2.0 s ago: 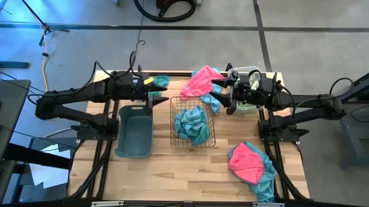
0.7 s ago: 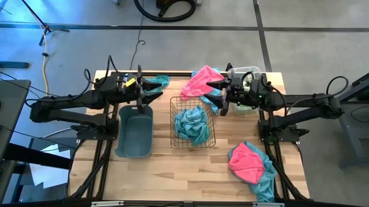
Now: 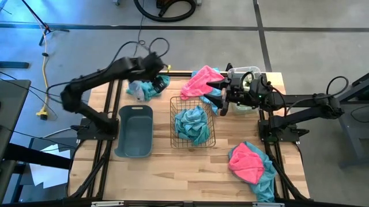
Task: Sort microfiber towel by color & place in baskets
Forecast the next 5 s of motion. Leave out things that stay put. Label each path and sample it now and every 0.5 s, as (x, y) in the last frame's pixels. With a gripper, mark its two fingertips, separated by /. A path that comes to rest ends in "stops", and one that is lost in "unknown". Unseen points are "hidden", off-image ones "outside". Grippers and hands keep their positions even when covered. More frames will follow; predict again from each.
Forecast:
teal microfiber towel: (148, 87) (148, 87) (148, 87) (148, 87) (148, 88) (149, 88) (154, 82) (162, 63) (155, 60) (156, 82) (164, 96)
robot's left gripper: (154, 73)/(160, 79) (151, 82)/(156, 88) (148, 84)/(153, 89) (147, 83)/(152, 88) (147, 87)/(152, 92) (152, 91)/(152, 91) (153, 84)/(153, 84) (156, 61)/(156, 61) (144, 52)/(144, 52) (154, 86)/(154, 86) (161, 93)/(161, 93)
robot's right gripper: (204, 95)/(206, 84) (203, 96)/(206, 86) (200, 98)/(203, 89) (199, 100)/(202, 91) (199, 100)/(202, 91) (199, 101)/(202, 92) (199, 101)/(201, 92) (199, 99)/(201, 89) (200, 92)/(202, 82) stops

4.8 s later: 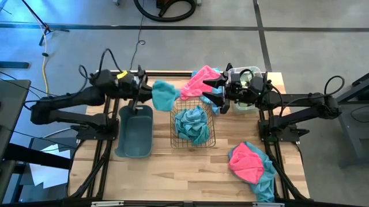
teal microfiber towel: (165, 95) (162, 96) (164, 95) (190, 103) (195, 115) (196, 119) (194, 121) (193, 122) stops
robot's left gripper: (160, 93)/(160, 93) (160, 91)/(160, 91) (163, 90)/(163, 90) (189, 97)/(189, 97) (198, 115)/(198, 115) (188, 117)/(188, 117) (188, 118)/(188, 118) (186, 124)/(186, 124) (187, 122)/(187, 124) (184, 114)/(184, 122) (179, 97)/(180, 105)
robot's right gripper: (202, 92)/(203, 82) (203, 94)/(203, 83) (203, 94)/(203, 83) (217, 86)/(217, 74) (216, 88)/(217, 76) (215, 89)/(215, 78) (214, 90)/(215, 79) stops

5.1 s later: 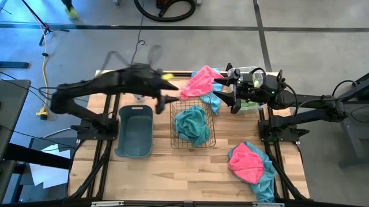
pink microfiber towel: (246, 164) (246, 164) (246, 164) (246, 164) (246, 164) (246, 164) (246, 164) (247, 164) (246, 162) (242, 162) (238, 162)
robot's left gripper: (178, 91)/(179, 100) (159, 83)/(159, 92) (160, 89)/(160, 97) (159, 86)/(158, 95) stops
robot's right gripper: (213, 91)/(214, 80) (213, 91)/(214, 80) (213, 91)/(214, 80) (219, 131)/(217, 125) (244, 157)/(247, 150) (244, 166)/(243, 155) (242, 170)/(242, 158) (242, 166)/(241, 164) (242, 161)/(242, 161) (245, 156)/(245, 155) (234, 158)/(234, 155)

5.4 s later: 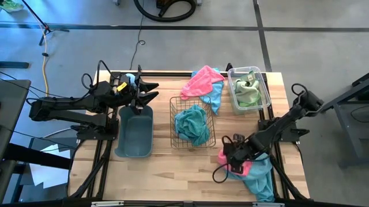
pink microfiber towel: (235, 162) (235, 161) (232, 155) (225, 145) (208, 126) (197, 114) (195, 107) (192, 101) (191, 98) (191, 102) (193, 103)
robot's left gripper: (159, 86)/(159, 93) (159, 86)/(159, 93) (159, 86)/(159, 93) (159, 85)/(159, 92) (157, 82)/(157, 91) (156, 81)/(157, 91) (158, 84)/(159, 94) (161, 82)/(164, 91) (177, 83)/(178, 94) (188, 94)/(186, 105) (196, 95)/(194, 105)
robot's right gripper: (230, 159)/(231, 153) (232, 160)/(232, 159) (239, 152)/(239, 152) (235, 140)/(235, 140) (214, 120)/(214, 120) (203, 95)/(203, 95) (198, 88)/(198, 88) (198, 90)/(198, 90) (195, 90)/(195, 90) (195, 95)/(195, 95) (196, 93)/(196, 93)

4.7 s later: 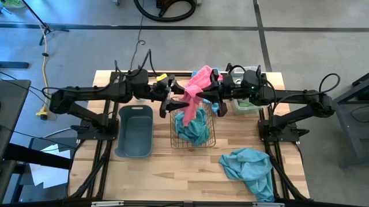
pink microfiber towel: (191, 103) (195, 102) (198, 106) (194, 103) (179, 101) (165, 98) (151, 99) (141, 114) (136, 125) (144, 126) (140, 127)
robot's left gripper: (191, 94)/(189, 105) (198, 93)/(196, 103) (200, 97)/(198, 110) (199, 97)/(199, 100) (196, 93)/(196, 93) (178, 89)/(178, 89) (152, 93)/(152, 93) (135, 110)/(135, 110) (140, 128)/(140, 128) (150, 121)/(150, 121) (146, 127)/(146, 127)
robot's right gripper: (195, 93)/(195, 93) (195, 93)/(195, 93) (190, 94)/(190, 94) (190, 95)/(190, 95) (192, 94)/(191, 90) (207, 88)/(207, 77) (212, 84)/(213, 73) (211, 85)/(213, 74) (211, 84)/(213, 74) (211, 88)/(213, 78) (211, 89)/(213, 79)

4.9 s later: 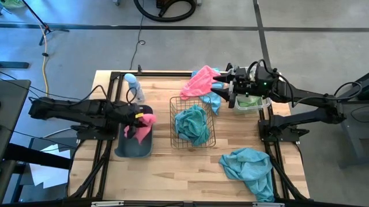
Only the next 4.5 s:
pink microfiber towel: (141, 126) (137, 132) (134, 136) (134, 136) (137, 134) stops
robot's left gripper: (147, 125)/(147, 125) (143, 130)/(143, 130) (141, 133)/(141, 133) (140, 132)/(141, 135) (137, 127)/(139, 136) (130, 123)/(132, 132) (152, 119)/(152, 128) (158, 69)/(161, 80) (171, 81)/(171, 92) (178, 78)/(181, 87)
robot's right gripper: (211, 89)/(213, 79) (211, 89)/(213, 79) (211, 90)/(213, 80) (211, 90)/(213, 80) (211, 90)/(213, 80) (211, 90)/(213, 80) (211, 87)/(213, 77) (212, 80)/(214, 69) (209, 85)/(210, 74) (209, 85)/(210, 74)

